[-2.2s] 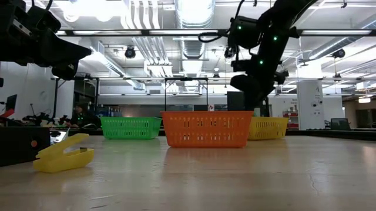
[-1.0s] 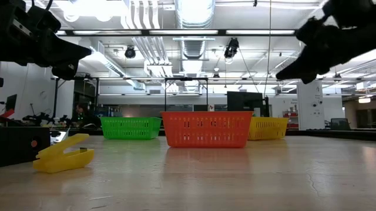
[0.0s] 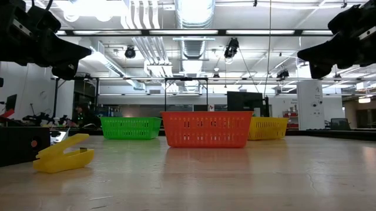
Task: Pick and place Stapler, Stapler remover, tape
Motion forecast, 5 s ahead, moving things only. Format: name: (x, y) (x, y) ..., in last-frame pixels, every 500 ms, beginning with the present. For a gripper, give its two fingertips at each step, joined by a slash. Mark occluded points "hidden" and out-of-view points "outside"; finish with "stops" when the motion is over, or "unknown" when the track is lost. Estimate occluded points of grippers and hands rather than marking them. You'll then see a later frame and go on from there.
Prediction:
robot's left gripper: (87, 59)/(87, 58) (87, 59)/(87, 58) (87, 59)/(87, 58) (87, 59)/(87, 58) (87, 59)/(87, 58) (90, 16)/(90, 15) (101, 38)/(100, 36) (113, 63)/(111, 44) (102, 59)/(106, 37) (93, 65)/(99, 43) (84, 77)/(90, 54)

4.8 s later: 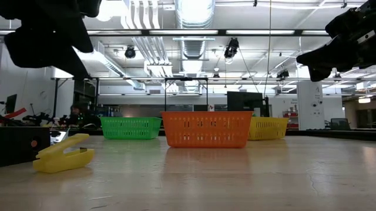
yellow stapler: (63, 155) (63, 155) (63, 155) (63, 155) (63, 155) (63, 155) (63, 155) (63, 155) (76, 150) (129, 118) (180, 82)
robot's left gripper: (84, 73)/(89, 50) (89, 71)/(94, 47) (91, 71)/(96, 47) (91, 72)/(96, 49) (87, 72)/(93, 47) (69, 102)/(76, 81) (67, 135)/(75, 124) (68, 154)/(75, 150) (79, 149)/(81, 148) (132, 114)/(136, 112) (179, 81)/(184, 78)

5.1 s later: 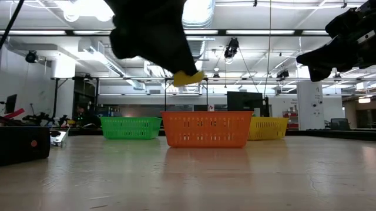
yellow stapler: (188, 76) (205, 65) (203, 75) (203, 97) (203, 119) (203, 137) stops
large black stapler: (15, 146) (15, 146) (15, 146) (15, 146) (15, 146) (15, 146) (15, 146) (14, 146) (12, 144) (28, 125) (89, 79)
robot's left gripper: (185, 75)/(190, 71) (201, 64)/(206, 61) (198, 73)/(203, 72) (188, 93)/(193, 94) (188, 106)/(192, 106) (109, 91)/(116, 84) (42, 106)/(48, 102) (36, 115)/(43, 112) (31, 142)/(35, 142) (73, 117)/(74, 117) (143, 54)/(145, 52)

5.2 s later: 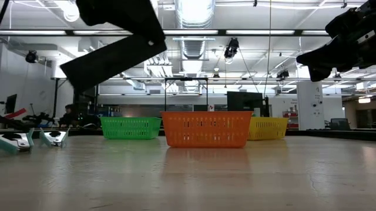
large black stapler: (113, 60) (154, 63) (191, 81) (200, 113) (201, 122) (201, 127) (200, 132) stops
robot's left gripper: (157, 39)/(159, 37) (183, 42)/(186, 41) (212, 63)/(214, 63) (221, 88)/(224, 89) (224, 87)/(230, 87) (140, 24)/(135, 13) (33, 56)/(32, 55) outside outside outside outside

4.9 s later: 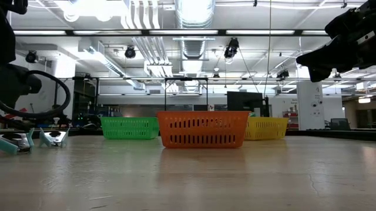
black staple remover: hidden hidden hidden (87, 101) (127, 100) (140, 105) (142, 109) hidden hidden hidden hidden
robot's left gripper: outside outside (31, 93)/(31, 93) (78, 89)/(77, 89) (124, 84)/(124, 84) (128, 95)/(128, 96) (132, 104)/(132, 104) (128, 108)/(128, 109) (121, 100)/(123, 101) (60, 98)/(52, 87) outside

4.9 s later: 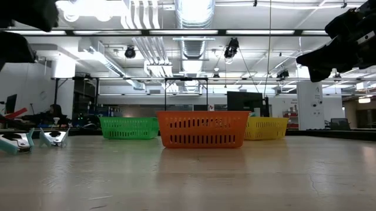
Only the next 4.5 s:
green tape roll: hidden hidden hidden hidden hidden (32, 101) (138, 49) (174, 57) (189, 86) (189, 102)
robot's left gripper: outside outside outside outside outside (49, 102)/(41, 94) (140, 46)/(146, 35) (171, 55)/(180, 45) (188, 90)/(199, 86) (186, 101)/(197, 100)

